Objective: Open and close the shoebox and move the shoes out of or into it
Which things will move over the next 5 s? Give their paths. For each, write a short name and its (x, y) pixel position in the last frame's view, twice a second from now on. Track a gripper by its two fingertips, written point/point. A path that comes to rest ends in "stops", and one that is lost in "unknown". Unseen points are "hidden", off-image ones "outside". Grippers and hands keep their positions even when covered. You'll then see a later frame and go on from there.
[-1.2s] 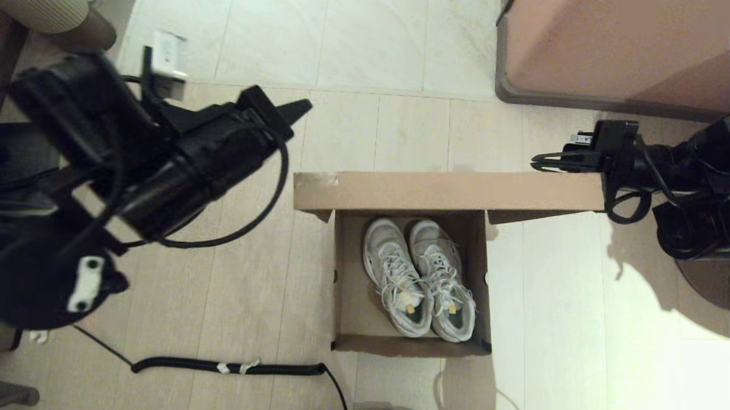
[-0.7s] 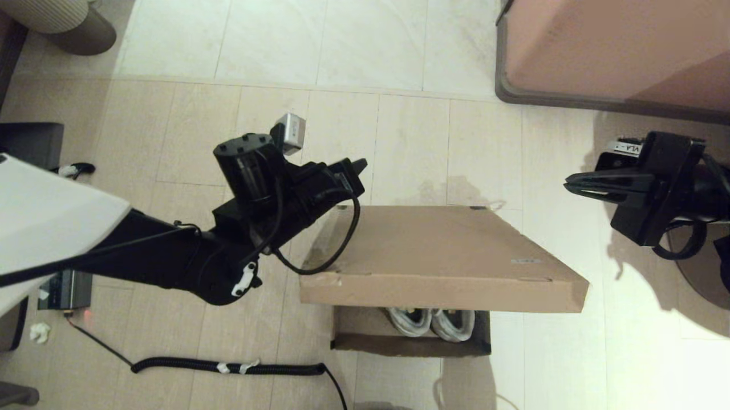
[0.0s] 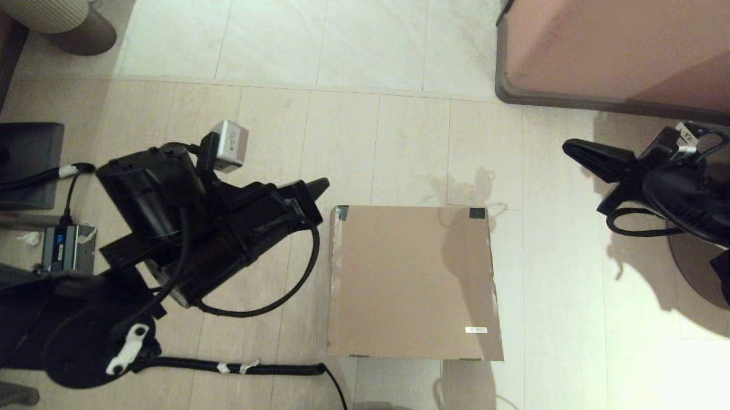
robot's left gripper: (325, 188)/(326, 187) (275, 215)/(277, 215) (126, 258)/(129, 257) (93, 382)/(96, 381) outside outside outside outside stops
robot's right gripper: (568, 142)/(567, 144) (563, 192)/(565, 193) (706, 284)/(708, 283) outside outside outside outside stops

